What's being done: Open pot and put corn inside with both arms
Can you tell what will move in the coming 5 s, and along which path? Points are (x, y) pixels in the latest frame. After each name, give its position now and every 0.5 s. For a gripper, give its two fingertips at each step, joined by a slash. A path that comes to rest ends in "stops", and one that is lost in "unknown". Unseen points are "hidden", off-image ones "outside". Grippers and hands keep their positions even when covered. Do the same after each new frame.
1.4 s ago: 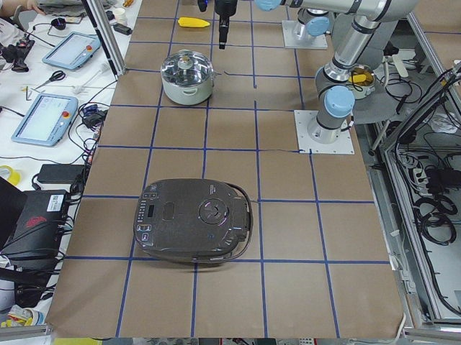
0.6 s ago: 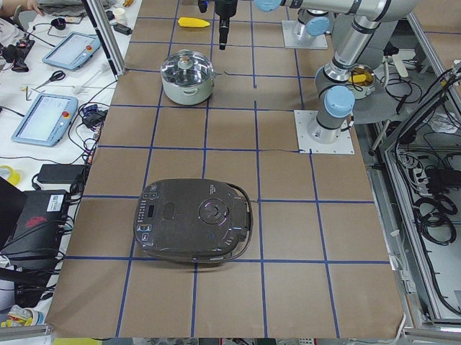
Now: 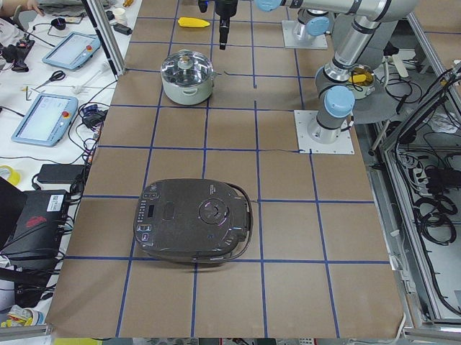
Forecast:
right gripper: (222, 50)/(223, 45) (222, 50)/(223, 45) (222, 50)/(223, 45) (223, 50)/(223, 45) (221, 48)/(222, 43) (219, 47)/(220, 42) (202, 47)/(202, 42) (187, 56)/(188, 49) (181, 66)/(182, 59) (181, 64)/(182, 57) (180, 61)/(181, 55)

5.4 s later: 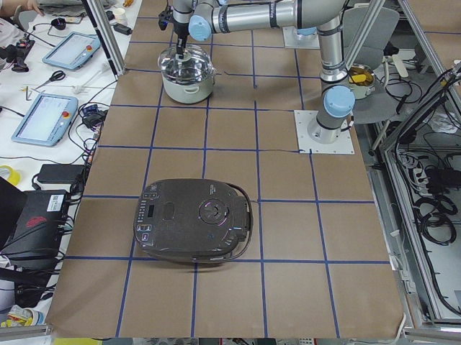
glass pot lid: (184, 62) (182, 84) (180, 107) (186, 135) (191, 141) (195, 146) (197, 149) stops
yellow corn cob: hidden hidden (186, 15) (174, 18) (177, 37) (181, 57) (184, 70) (186, 75) stops
right gripper: (180, 58)/(181, 53) (177, 81)/(178, 75) (174, 103)/(175, 98) (181, 133)/(182, 127) (186, 140)/(187, 134) (191, 145)/(192, 138) (194, 138)/(195, 131) (194, 116)/(195, 109) (196, 89)/(197, 82) (200, 57)/(201, 51) (202, 49)/(203, 44)
left gripper: (194, 24)/(194, 20) (190, 22)/(191, 17) (187, 20)/(187, 15) (176, 23)/(177, 17) (179, 42)/(180, 36) (183, 62)/(184, 55) (187, 70)/(187, 63) (188, 62)/(189, 55) (195, 51)/(196, 45) (206, 37)/(207, 32) (209, 33)/(210, 28)

